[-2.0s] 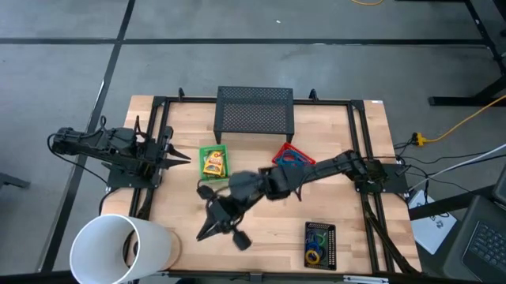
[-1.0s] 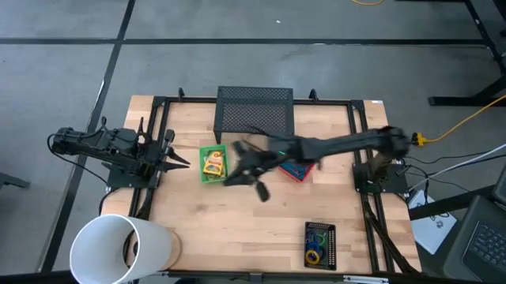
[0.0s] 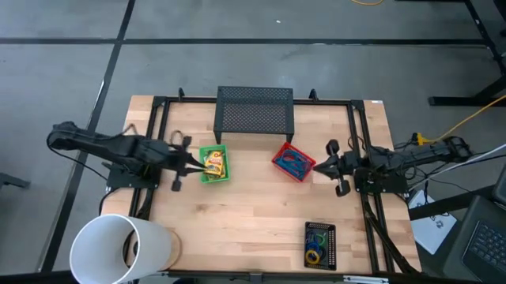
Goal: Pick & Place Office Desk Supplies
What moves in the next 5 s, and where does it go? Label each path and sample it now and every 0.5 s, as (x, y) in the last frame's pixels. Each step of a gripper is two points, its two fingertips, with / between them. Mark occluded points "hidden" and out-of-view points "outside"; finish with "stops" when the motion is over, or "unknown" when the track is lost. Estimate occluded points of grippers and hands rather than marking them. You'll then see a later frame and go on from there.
robot's left gripper: (208, 167)/(207, 169) (215, 159)/(216, 162) (205, 152)/(210, 156) (204, 161)/(209, 164) (207, 161)/(213, 164) (209, 156)/(215, 160) (204, 159)/(209, 162) (201, 159)/(207, 162) (195, 163)/(201, 164) (198, 162)/(205, 163) (200, 161)/(206, 163)
robot's right gripper: (313, 168)/(313, 167) (322, 139)/(322, 138) (328, 127)/(328, 126) (328, 127)/(328, 126) (329, 125)/(330, 124) (327, 128)/(328, 127) (328, 128)/(329, 127) (327, 128)/(328, 127) (326, 132)/(330, 124) stops

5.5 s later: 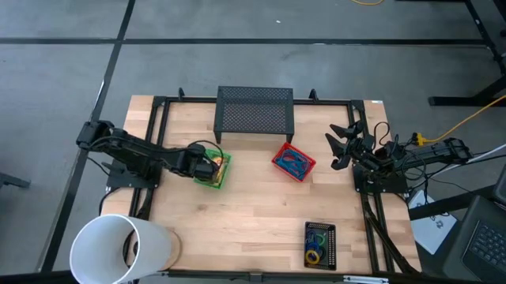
green basket with yellow packets: (213, 168) (227, 167) (233, 128) (231, 104) stops
robot's left gripper: (204, 163)/(204, 163) (218, 158)/(218, 158) (220, 122)/(220, 123) (217, 98)/(217, 98) (219, 96)/(219, 96) (214, 97)/(215, 97) (217, 98)/(220, 98) (214, 95)/(222, 95) (230, 94)/(236, 98) (262, 148)/(264, 158) (293, 169)/(295, 179)

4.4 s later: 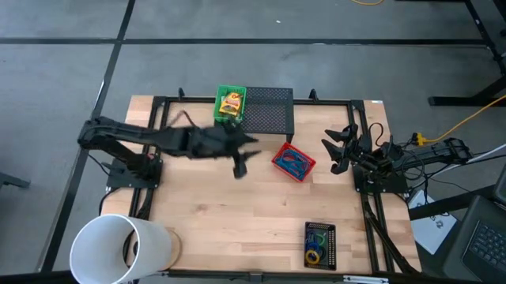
red basket with blue bands: (294, 163) (294, 163) (294, 163) (294, 163) (294, 163) (289, 163) (286, 162) (275, 165) (262, 172) (255, 178) (250, 182)
robot's left gripper: (257, 138)/(260, 148) (286, 168)/(288, 178) (298, 164)/(303, 171) (302, 168)/(307, 174) (303, 174)/(308, 180) (294, 180)/(298, 187) (288, 183)/(289, 185) (281, 183)/(281, 184) (256, 199)/(256, 199) (246, 203)/(247, 205) (254, 192)/(257, 201)
robot's right gripper: (322, 139)/(325, 131) (321, 140)/(324, 131) (324, 132)/(330, 124) (326, 129)/(333, 122) (326, 129)/(332, 122) (325, 131)/(331, 123) (325, 131)/(331, 123) (325, 131)/(331, 124) stops

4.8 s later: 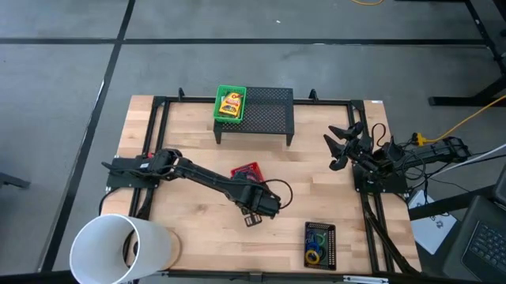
red basket with blue bands: (250, 182) (250, 182) (250, 182) (251, 183) (259, 185) (259, 162) (259, 134) (259, 118) (258, 111) stops
robot's left gripper: (246, 197)/(248, 204) (260, 192)/(264, 200) (258, 195)/(262, 203) (257, 203)/(257, 205) (260, 209)/(260, 210) (255, 185)/(255, 185) (255, 157)/(255, 157) (257, 136)/(257, 136) (255, 127)/(255, 127) stops

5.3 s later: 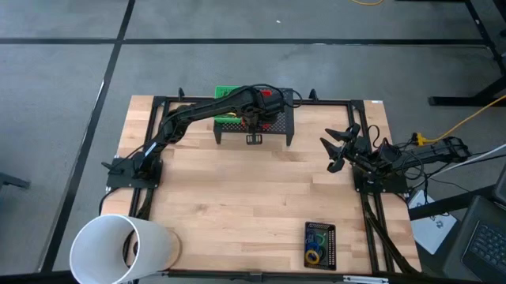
robot's left gripper: (255, 121)/(255, 123) (258, 117)/(258, 121) (253, 116)/(253, 122) (253, 116)/(253, 122) (254, 116)/(255, 124) (254, 111)/(255, 121) (255, 109)/(256, 121) (260, 117)/(263, 132) (254, 153)/(256, 168) (223, 155)/(225, 168) (216, 165)/(217, 177)
robot's right gripper: (321, 138)/(325, 130) (321, 138)/(325, 130) (321, 138)/(325, 130) (321, 138)/(325, 130) (320, 140)/(324, 131) (320, 140)/(324, 131) (320, 140)/(324, 131) (319, 141)/(323, 132) (319, 143)/(323, 134) (315, 169)/(313, 159) (300, 186)/(299, 176)

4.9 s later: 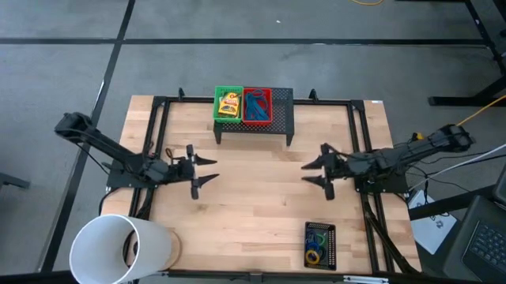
black mesh basket with scissors: (320, 245) (320, 245) (320, 245) (320, 245) (320, 245) (320, 245) (321, 243) (323, 234) (317, 218) (304, 191) (298, 161)
robot's left gripper: (217, 163)/(219, 174) (213, 168)/(214, 180) (213, 171)/(214, 183) (214, 173)/(214, 185) (209, 175)/(209, 186) (209, 192)/(207, 202) stops
robot's right gripper: (302, 178)/(301, 168) (300, 216)/(300, 205) (314, 266)/(315, 253) (320, 274)/(322, 261) (317, 276)/(319, 263) (314, 278)/(316, 266) (314, 273)/(316, 261) (315, 256)/(315, 255) (310, 239)/(310, 238) (295, 214)/(295, 214) (293, 181)/(293, 180)

